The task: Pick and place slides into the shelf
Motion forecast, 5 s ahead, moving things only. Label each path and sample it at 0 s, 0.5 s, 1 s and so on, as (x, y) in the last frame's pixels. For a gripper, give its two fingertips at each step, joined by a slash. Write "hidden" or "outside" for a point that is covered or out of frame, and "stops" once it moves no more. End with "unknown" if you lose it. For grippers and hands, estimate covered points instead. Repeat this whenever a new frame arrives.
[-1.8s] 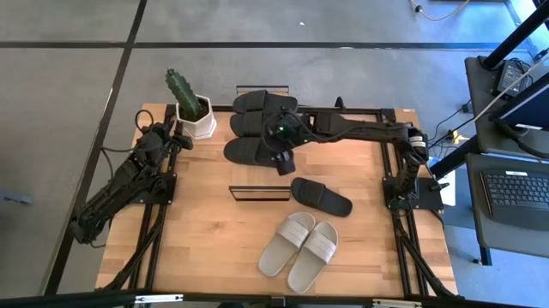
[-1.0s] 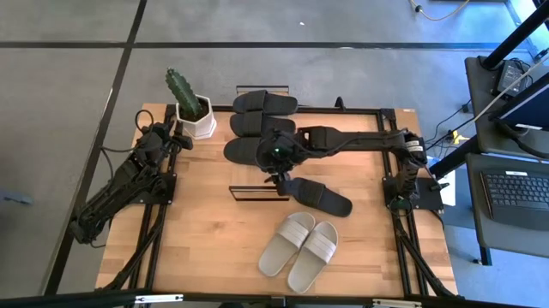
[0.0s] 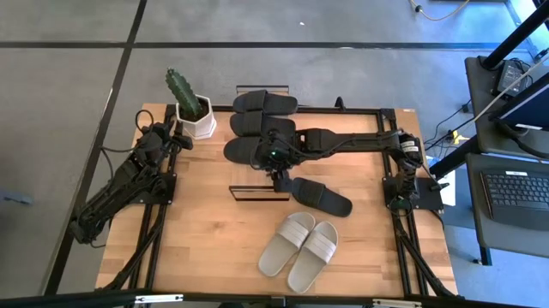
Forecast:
robot's right gripper: (267, 175)/(266, 164) (267, 171)/(266, 160) (270, 172)/(268, 161) (300, 176)/(302, 164) (317, 187)/(321, 176) (326, 195)/(330, 185) (335, 182)/(340, 172) (326, 190)/(327, 180) (325, 194)/(325, 184) (320, 191)/(320, 181) (320, 190)/(320, 181)

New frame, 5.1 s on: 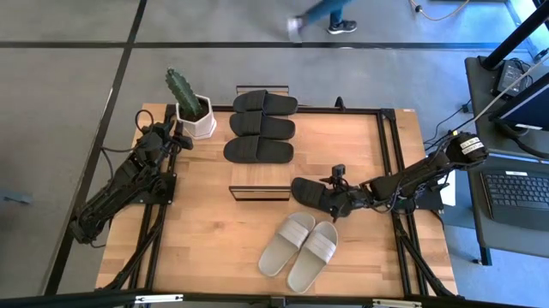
black slide sandal: (322, 197) (322, 197) (321, 197) (324, 194) (338, 179) (312, 171) (287, 164) (261, 157) (259, 166) (258, 172) (256, 174)
robot's right gripper: (320, 190)/(320, 180) (320, 188)/(320, 182) (319, 185)/(319, 184) (321, 183)/(321, 182) (337, 163)/(337, 162) (310, 143)/(310, 142) (285, 143)/(285, 143) (261, 143)/(261, 143) (256, 153)/(256, 152) (253, 158)/(253, 158) (252, 159)/(251, 159)

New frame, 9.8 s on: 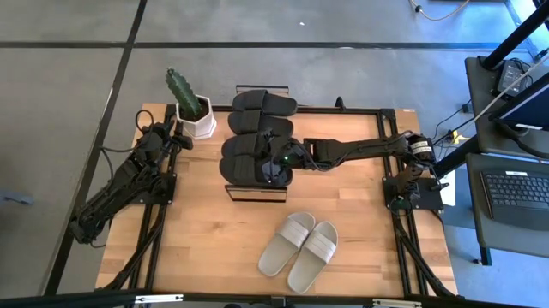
robot's right gripper: (252, 155)/(252, 155) (252, 157)/(251, 156) (252, 160)/(251, 160) (251, 163)/(251, 161) (252, 165)/(250, 160) (255, 166)/(250, 155) (264, 164)/(259, 151) (285, 178)/(287, 163) (300, 228)/(305, 214) (297, 259)/(303, 247) (303, 277)/(309, 267)

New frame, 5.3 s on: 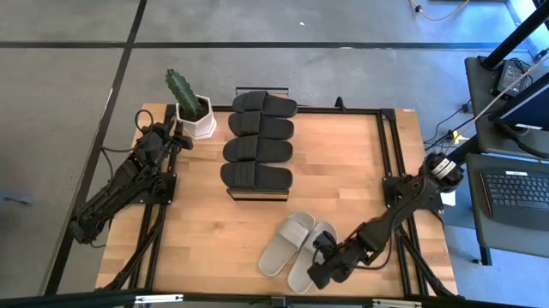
beige slide sandal: (313, 257) (324, 252) (334, 237) (335, 216) (335, 216) (335, 216) (335, 216) (334, 215) (332, 213) stops
robot's right gripper: (311, 277)/(319, 270) (327, 261)/(335, 253) (339, 236)/(346, 231) (342, 205)/(350, 201) (344, 211)/(349, 203) (343, 214)/(347, 206) (344, 216)/(349, 210) (341, 207)/(347, 201) (340, 201)/(342, 199) stops

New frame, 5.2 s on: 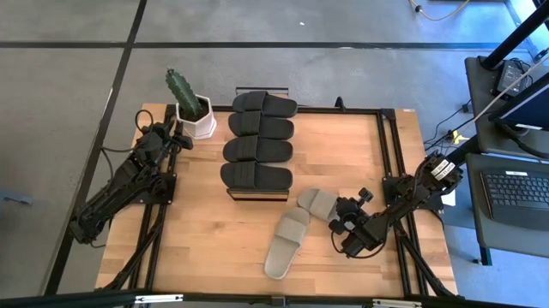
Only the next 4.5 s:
beige slide sandal: (330, 211) (329, 211) (328, 211) (329, 208) (337, 192) (344, 176) stops
robot's right gripper: (337, 199)/(339, 198) (336, 199)/(338, 197) (336, 199)/(337, 198) (336, 197)/(336, 197) (346, 180)/(346, 180) (347, 160)/(347, 160) (344, 157)/(344, 157) (342, 165)/(346, 164) (338, 170)/(348, 161) (337, 176)/(342, 164)

